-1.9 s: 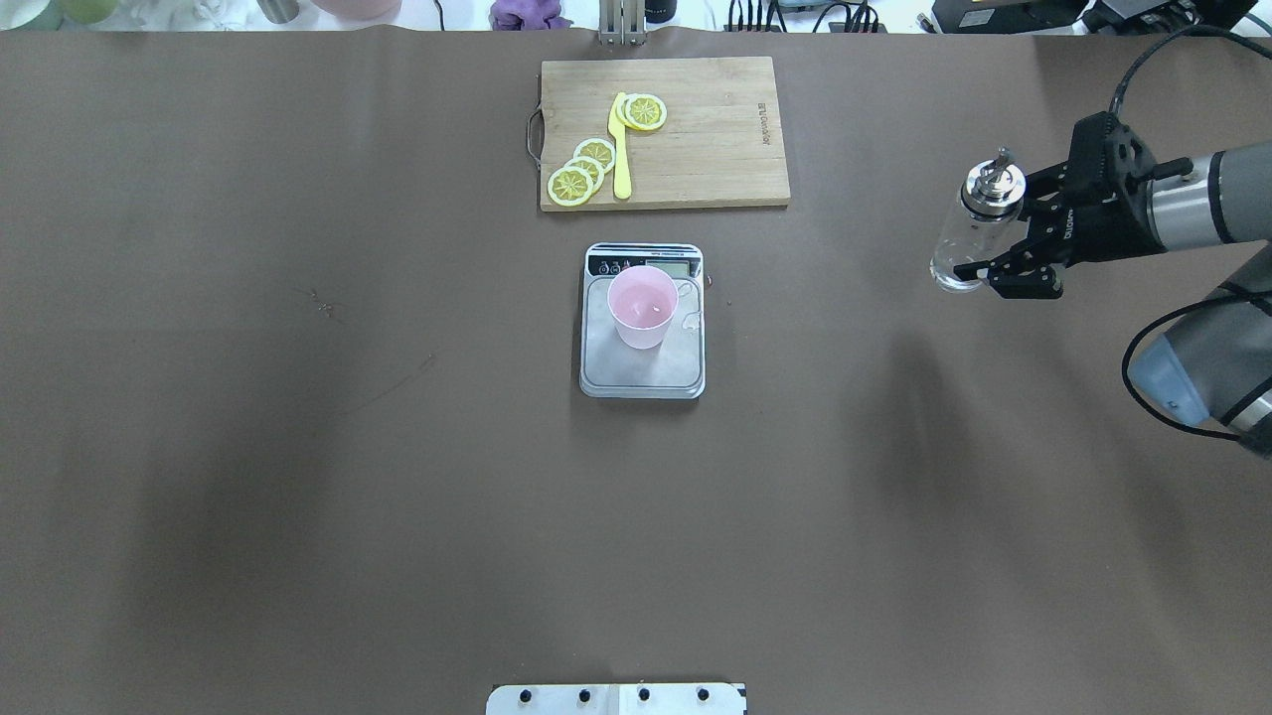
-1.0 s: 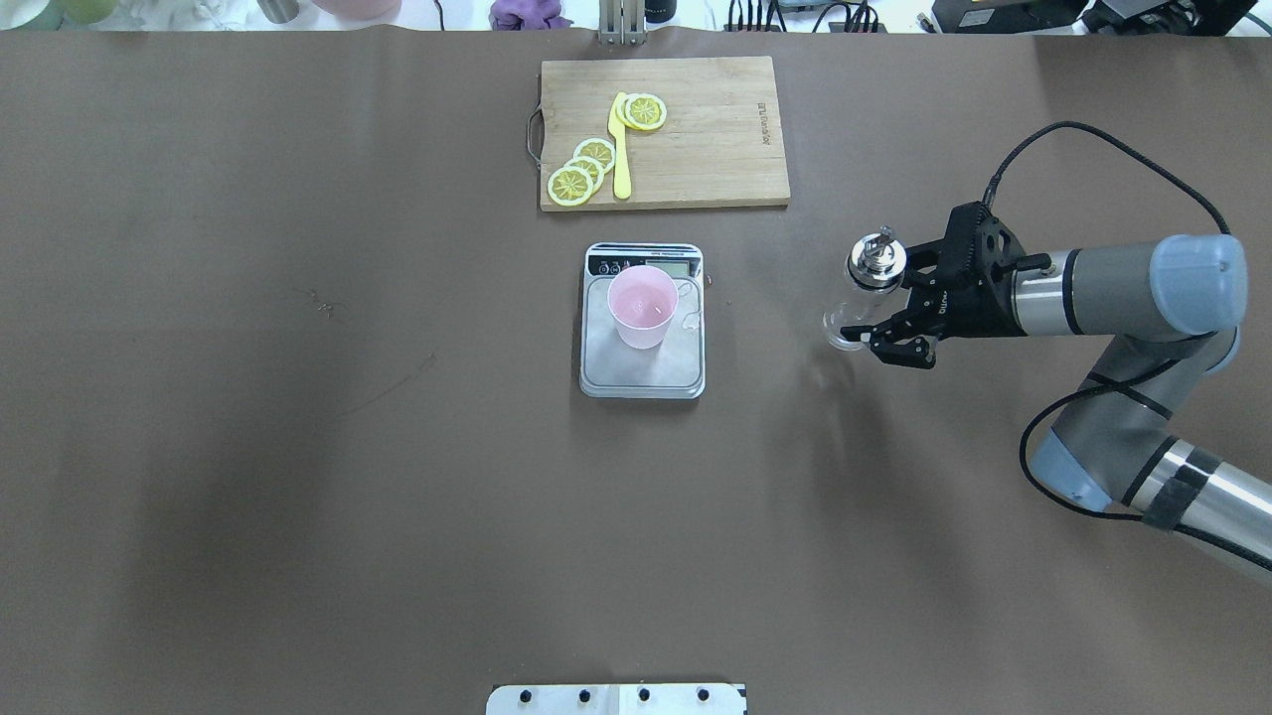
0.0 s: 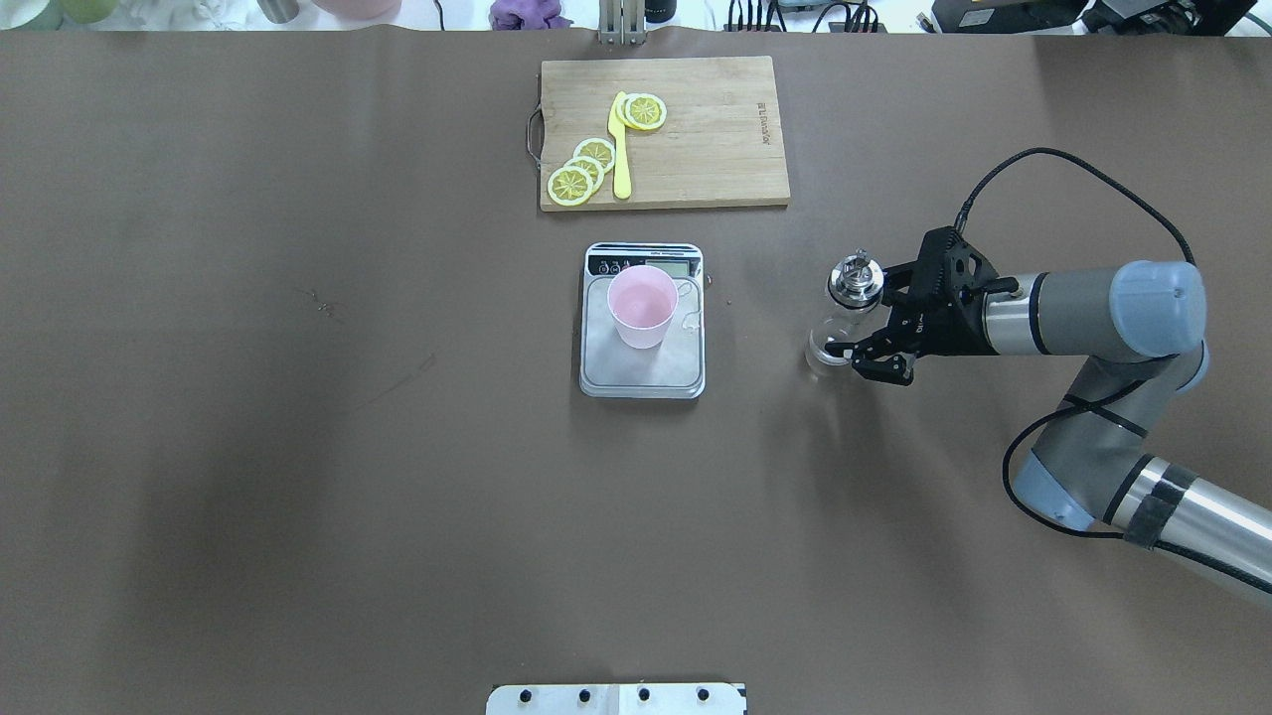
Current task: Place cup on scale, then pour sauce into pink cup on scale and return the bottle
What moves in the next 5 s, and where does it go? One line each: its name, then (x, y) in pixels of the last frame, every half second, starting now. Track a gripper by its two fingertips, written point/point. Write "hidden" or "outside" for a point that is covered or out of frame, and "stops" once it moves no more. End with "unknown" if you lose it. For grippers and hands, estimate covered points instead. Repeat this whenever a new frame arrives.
black two-finger gripper: (825, 350)/(843, 306) (825, 354)/(843, 310) (825, 355)/(846, 309) (834, 355)/(858, 301) (852, 353)/(877, 292) (887, 339)/(915, 276) (969, 292)/(1004, 239) (1063, 236)/(1111, 197) (1170, 210)/(1214, 181) (1258, 210)/(1270, 197) outside

